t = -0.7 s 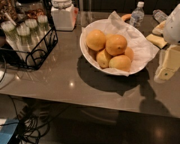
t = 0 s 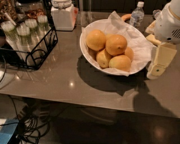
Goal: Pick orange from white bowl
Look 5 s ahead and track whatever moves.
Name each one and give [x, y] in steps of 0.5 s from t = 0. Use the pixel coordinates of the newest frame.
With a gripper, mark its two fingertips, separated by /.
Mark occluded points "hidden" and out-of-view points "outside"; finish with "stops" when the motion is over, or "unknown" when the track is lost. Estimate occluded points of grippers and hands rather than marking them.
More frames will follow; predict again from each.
orange: [116, 45] [116, 45] [116, 45] [116, 45] [116, 45] [116, 45] [116, 45] [116, 45] [116, 45] [118, 45] [125, 46]
robot gripper: [151, 77]/[147, 31] [140, 69]/[139, 27] [133, 65]/[133, 27] [126, 63]/[127, 28] [120, 62]/[121, 30] [114, 61]/[116, 32] [111, 59]/[114, 33] [110, 55]/[112, 38] [110, 54]/[112, 39] [112, 54]/[114, 39] [120, 55]/[121, 39]

